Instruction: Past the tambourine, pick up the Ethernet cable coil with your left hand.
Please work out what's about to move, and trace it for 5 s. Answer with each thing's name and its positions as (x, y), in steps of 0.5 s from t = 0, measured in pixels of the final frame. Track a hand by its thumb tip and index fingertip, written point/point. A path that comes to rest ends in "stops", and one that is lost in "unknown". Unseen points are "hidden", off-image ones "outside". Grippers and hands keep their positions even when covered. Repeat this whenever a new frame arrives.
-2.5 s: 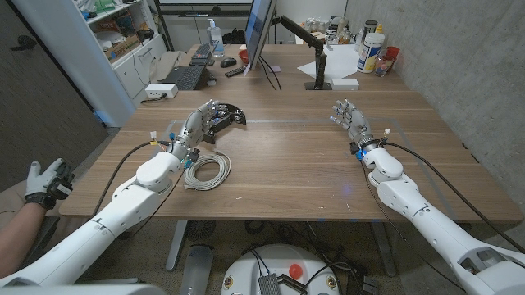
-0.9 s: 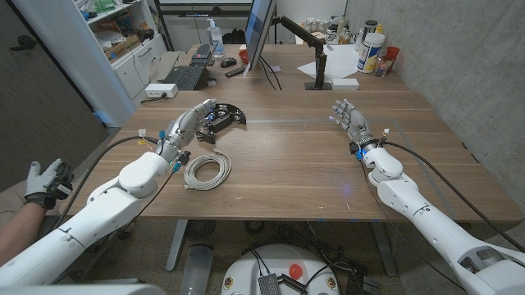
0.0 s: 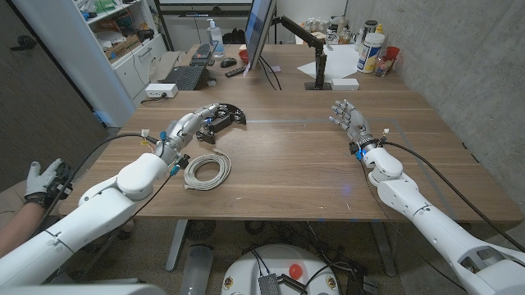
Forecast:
left robot hand: (217, 107)/(220, 104) (224, 113)/(226, 107) (226, 116)/(227, 110) (228, 120)/(229, 112) (229, 124)/(229, 114) (230, 128)/(230, 116) (230, 134)/(229, 118) (229, 139)/(228, 121) (228, 144)/(226, 125) (230, 149)/(227, 130) (231, 154)/(227, 135)

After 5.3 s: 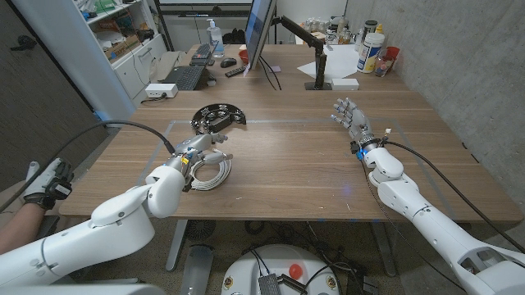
left robot hand: (232, 157)/(227, 138) (233, 157)/(227, 139) (231, 161)/(226, 143) (227, 163)/(225, 146) (223, 167)/(223, 149) (222, 171)/(222, 152) (222, 173)/(222, 154) (222, 176)/(220, 155) (219, 180)/(218, 159) (217, 182)/(215, 161) (214, 183)/(211, 162)

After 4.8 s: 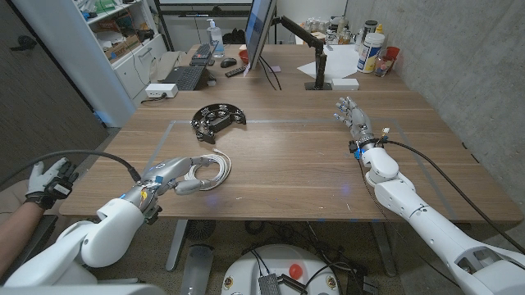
left robot hand: (215, 183)/(212, 161) (213, 184)/(210, 163) (212, 185)/(208, 165) (210, 186)/(207, 166) (209, 187)/(206, 167) (207, 188)/(204, 168) (205, 189)/(202, 169) (203, 189)/(201, 170) (199, 189)/(199, 170) (194, 189)/(196, 171) (193, 189)/(194, 171)

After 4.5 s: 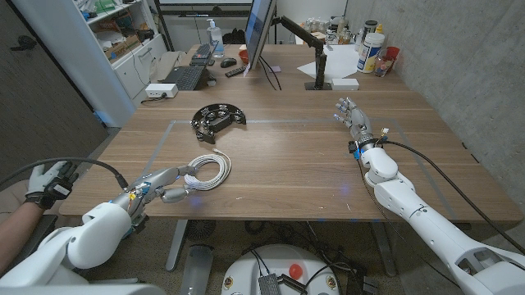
left robot hand: (194, 189)/(196, 171) (193, 189)/(194, 171) (191, 188)/(192, 171) (191, 187)/(191, 171) (194, 185)/(193, 168) (198, 183)/(197, 166) (201, 181)/(200, 165) stops

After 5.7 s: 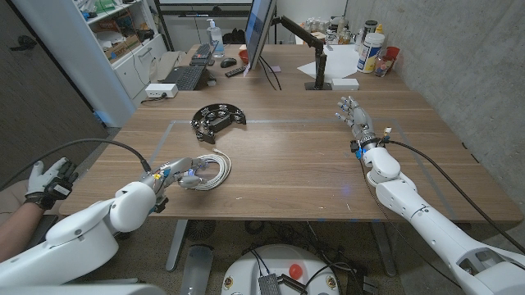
robot's left hand: (205, 178) (207, 178) (210, 177) (211, 178) (213, 179) (213, 180) (212, 181) (213, 182) stops

